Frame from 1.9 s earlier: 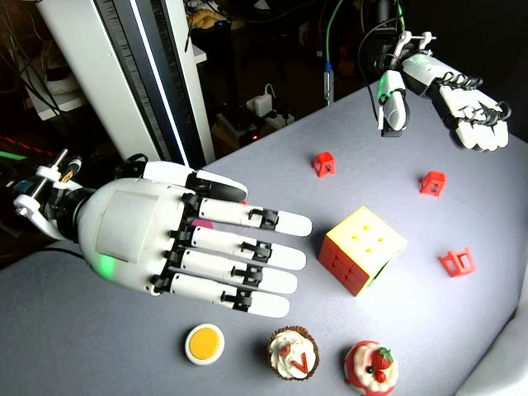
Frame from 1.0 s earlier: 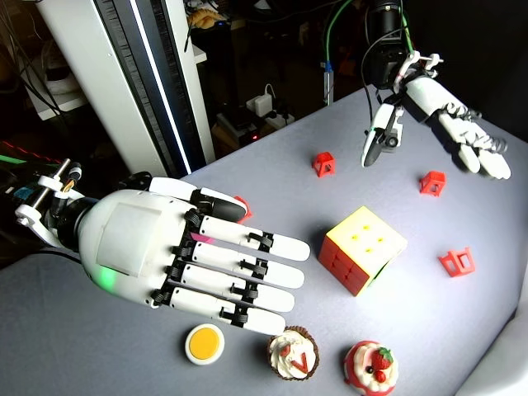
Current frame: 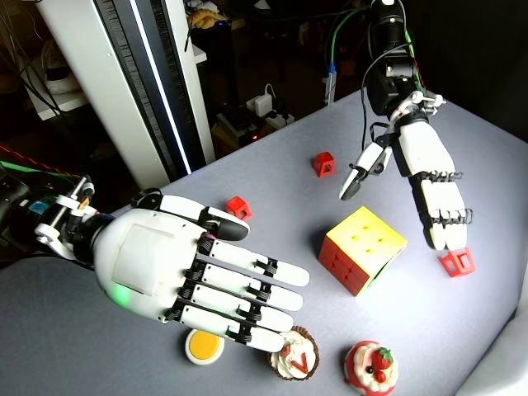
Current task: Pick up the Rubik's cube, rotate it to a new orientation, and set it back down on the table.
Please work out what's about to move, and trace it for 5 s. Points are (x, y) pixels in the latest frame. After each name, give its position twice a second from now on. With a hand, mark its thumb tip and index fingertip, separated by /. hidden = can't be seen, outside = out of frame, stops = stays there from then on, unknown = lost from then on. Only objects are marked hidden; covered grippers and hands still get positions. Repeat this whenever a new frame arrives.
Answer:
left robot hand: (248, 232)/(308, 278) (248, 234)/(308, 282) (247, 237)/(304, 285) (247, 237)/(304, 285) (247, 237)/(304, 285) (246, 238)/(304, 286) (245, 239)/(303, 287) (244, 240)/(302, 288) (244, 242)/(301, 289) stops
right robot hand: (343, 198)/(437, 248) (341, 208)/(423, 262) (337, 212)/(416, 270) (335, 215)/(414, 273) (338, 217)/(412, 275) (340, 217)/(409, 274) (341, 217)/(404, 271) (341, 218)/(400, 268) (340, 213)/(410, 268) (344, 209)/(423, 272) (348, 209)/(427, 274)

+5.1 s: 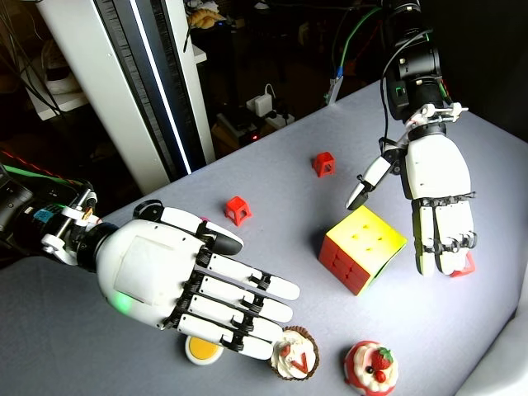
right robot hand: (349, 209)/(427, 275) (346, 212)/(417, 276) (344, 209)/(412, 273) (344, 213)/(409, 276) (344, 216)/(405, 278) (346, 218)/(398, 275) (349, 212)/(390, 264) (351, 211)/(393, 264) (352, 212)/(401, 269) (352, 213)/(409, 274) (353, 214)/(408, 278)

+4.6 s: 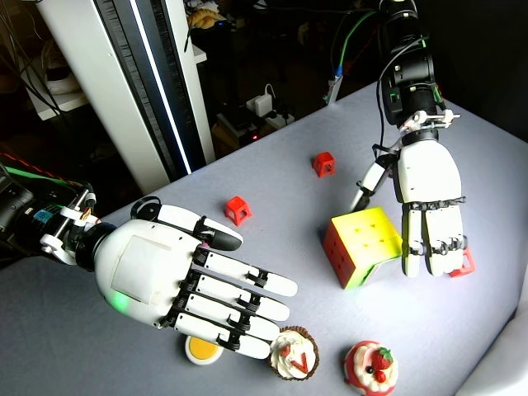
Rubik's cube: (364, 246) (364, 246) (364, 246) (364, 246) (365, 245) (369, 243) (374, 240) (375, 236) (374, 232) (375, 224) (372, 220)
left robot hand: (241, 241)/(295, 289) (240, 242)/(294, 291) (239, 242)/(293, 293) (240, 242)/(294, 293) (239, 241)/(293, 292) (240, 241)/(295, 283) (240, 240)/(299, 272) (261, 236)/(322, 263) (285, 230)/(350, 256) (303, 223)/(371, 252) (308, 216)/(376, 245)
right robot hand: (352, 214)/(411, 276) (353, 214)/(408, 279) (355, 215)/(405, 282) (354, 214)/(400, 281) (356, 214)/(395, 270) (359, 210)/(398, 263) (363, 206)/(403, 257) (364, 201)/(407, 249) (361, 196)/(404, 241) (358, 190)/(396, 233) (351, 186)/(394, 228)

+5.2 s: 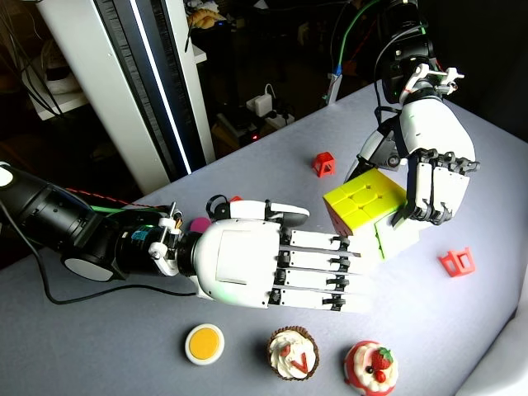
Rubik's cube: (370, 218) (371, 218) (371, 218) (370, 218) (370, 218) (371, 217) (372, 217) (373, 218) (372, 218) (367, 226) (369, 230)
left robot hand: (308, 215)/(374, 245) (306, 217)/(371, 245) (304, 218)/(369, 244) (302, 214)/(368, 241) (301, 205)/(365, 231) (297, 185)/(360, 205) (292, 173)/(348, 189) (287, 165)/(340, 177) (280, 164)/(346, 170) (278, 167)/(347, 186) (277, 171)/(344, 193)
right robot hand: (347, 185)/(394, 225) (347, 184)/(393, 224) (347, 184)/(392, 224) (346, 184)/(390, 223) (346, 184)/(391, 223) (347, 184)/(394, 220) (347, 185)/(393, 219) (348, 185)/(395, 220) (349, 183)/(396, 222) (348, 190)/(389, 236) (350, 196)/(397, 244)

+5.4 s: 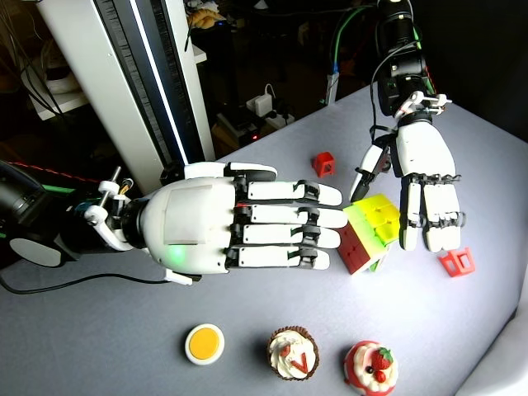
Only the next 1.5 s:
left robot hand: (276, 173)/(341, 197) (262, 160)/(331, 186) (248, 147)/(321, 175) (237, 136)/(313, 167)
right robot hand: (353, 200)/(408, 248) (351, 166)/(423, 204) (349, 132)/(438, 161) (347, 105)/(450, 125)

